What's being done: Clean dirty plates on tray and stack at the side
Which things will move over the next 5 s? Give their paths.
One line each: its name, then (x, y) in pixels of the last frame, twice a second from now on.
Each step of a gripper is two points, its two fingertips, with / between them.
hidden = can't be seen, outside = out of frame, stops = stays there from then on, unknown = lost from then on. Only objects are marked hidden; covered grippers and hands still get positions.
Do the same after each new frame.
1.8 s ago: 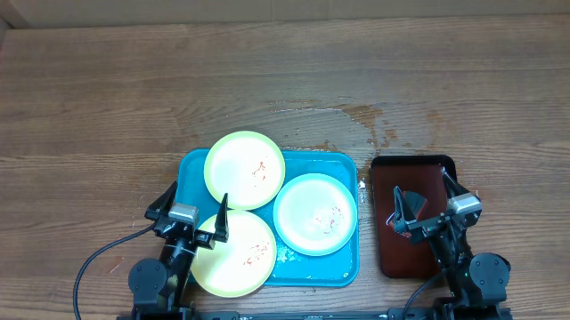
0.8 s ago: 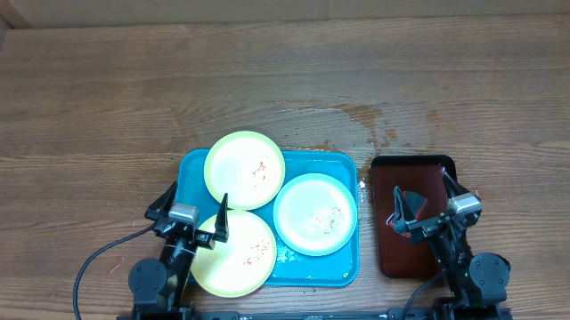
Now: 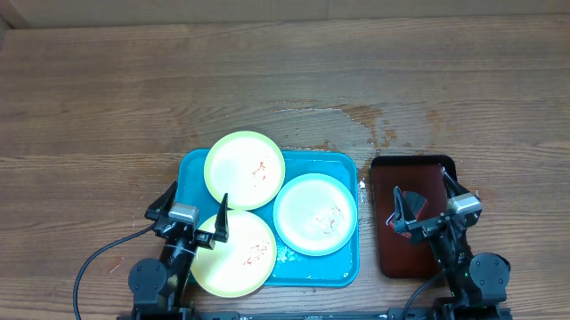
robot's left gripper: (178, 183)/(224, 194) (178, 183)/(224, 194) (178, 183)/(224, 194) (178, 183)/(224, 194) (178, 183)/(224, 194) (184, 182)/(230, 196) (226, 195)/(258, 216) (238, 157)/(274, 171) (278, 155)/(316, 181) (250, 150)/(296, 156) (254, 198)/(281, 199)
robot's right gripper: (398, 189)/(443, 176) (399, 188)/(443, 177) (405, 186)/(446, 179) (391, 162)/(429, 165) (378, 193)/(416, 211) (375, 209)/(413, 228) (379, 205)/(417, 221) (381, 203)/(420, 219) (397, 202)/(438, 224) (412, 197)/(449, 226) (432, 199)/(465, 233)

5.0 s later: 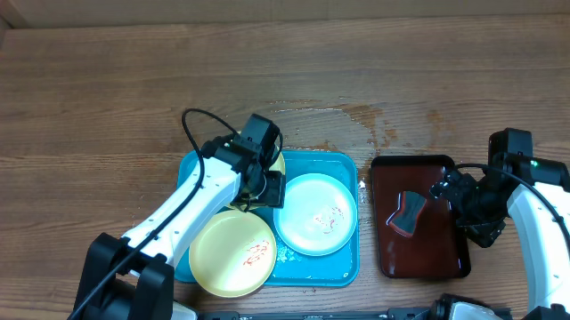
red and dark green sponge: (407, 213) (407, 213) (407, 213) (407, 213) (407, 213) (407, 213) (406, 213) (404, 213) (401, 212) (399, 205) (398, 202)
robot's left gripper: (254, 198)/(281, 199) (252, 217)/(278, 219) (262, 214)/(283, 216) (272, 216)/(290, 219) (272, 215)/(284, 217) (277, 214)/(278, 214) (278, 211)/(280, 211) stops
robot's right gripper: (432, 199)/(465, 233) (431, 199)/(465, 233) (430, 196)/(463, 229) (424, 201)/(456, 234) (422, 199)/(454, 232) (411, 212)/(437, 240) (413, 202)/(427, 217) (385, 206)/(409, 226) (400, 217)/(401, 218) (392, 200)/(413, 215) (401, 189)/(427, 208)

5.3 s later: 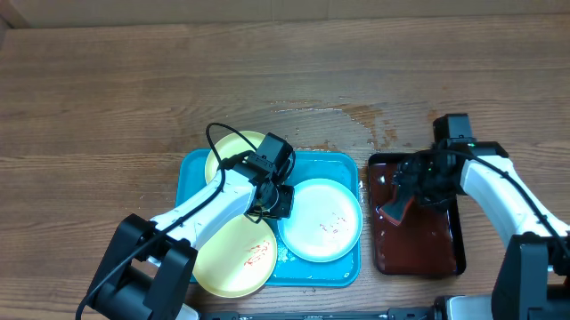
red and dark green sponge: (399, 203) (398, 203) (395, 201) (394, 201) (394, 201) (394, 201) (394, 202) (403, 212) (406, 216) (405, 212) (407, 199)
robot's right gripper: (393, 184)/(420, 202) (391, 190)/(409, 203) (392, 193)/(410, 205) (389, 197)/(411, 211) (388, 192)/(404, 204) (389, 195)/(402, 203) (396, 204)/(396, 204) (416, 186)/(416, 186) (409, 222)/(409, 222) (408, 221)/(408, 222) (414, 194)/(414, 194)

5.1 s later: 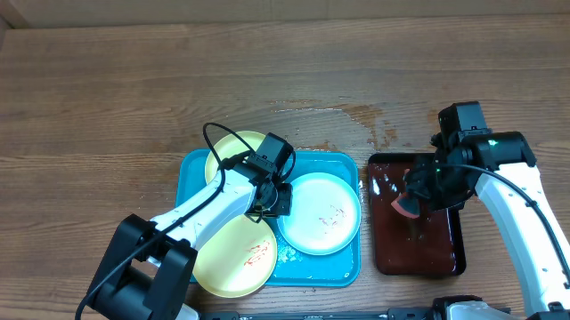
red and dark green sponge: (408, 196) (377, 193) (349, 194) (328, 203) (324, 210) (318, 207) (324, 224) (305, 220) (327, 208) (306, 223) (307, 226)
robot's right gripper: (412, 194)/(413, 194) (371, 193)/(371, 193) (356, 192)/(356, 192) (329, 204)/(329, 204) (325, 212)/(325, 212) (321, 209)/(321, 209) (322, 227)/(322, 227) (303, 222)/(303, 222) (337, 205)/(337, 205) (309, 227)/(309, 227) (307, 196)/(307, 196)

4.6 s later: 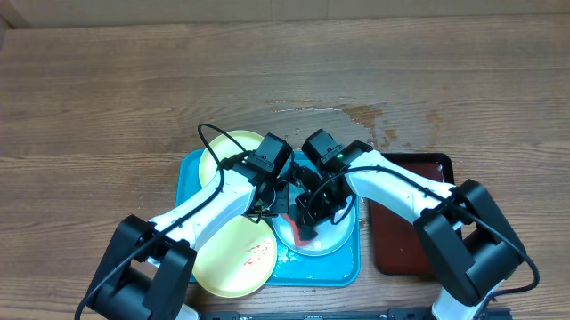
red and dark green sponge: (299, 227) (309, 226) (319, 226) (317, 225) (308, 217) (309, 211) (305, 215) (300, 219) (313, 200) (318, 212) (329, 211)
robot's right gripper: (300, 226)/(300, 226) (316, 195)/(316, 195) (344, 215)/(344, 215) (307, 232)/(308, 232) (307, 220)/(307, 220) (332, 198)/(332, 198) (333, 214)/(333, 214) (297, 218)/(297, 218) (321, 200)/(321, 200) (331, 219)/(331, 219) (326, 214)/(326, 214)

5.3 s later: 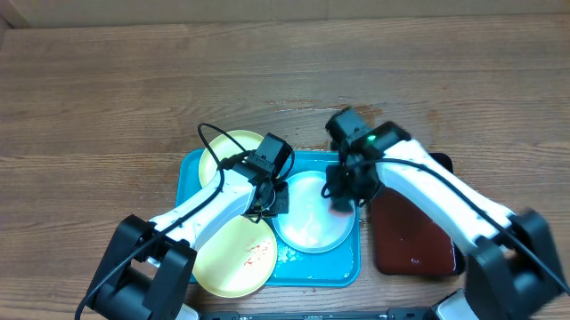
light blue plate: (313, 212) (318, 210) (334, 186) (360, 190) (383, 190) (397, 180) (406, 172) (416, 181) (421, 186) (417, 182) (405, 163)
red and dark green sponge: (341, 199) (381, 180) (412, 172) (449, 175) (491, 162) (525, 139) (545, 124) (548, 118) (546, 116) stops
robot's left gripper: (273, 208)/(273, 208) (278, 207)/(279, 207) (291, 177)/(291, 177) (317, 179)/(318, 179) (352, 171)/(352, 171) (367, 154)/(367, 154) (382, 160)/(382, 160) (397, 163)/(397, 163) (410, 168)/(410, 168) (408, 165)/(408, 165) (401, 146)/(401, 146)
robot's right gripper: (342, 194)/(342, 194) (391, 171)/(391, 171) (420, 163)/(420, 163) (462, 165)/(462, 165) (482, 168)/(482, 168) (534, 135)/(534, 135) (566, 113)/(566, 113) (561, 112)/(561, 112) (558, 112)/(558, 112) stops

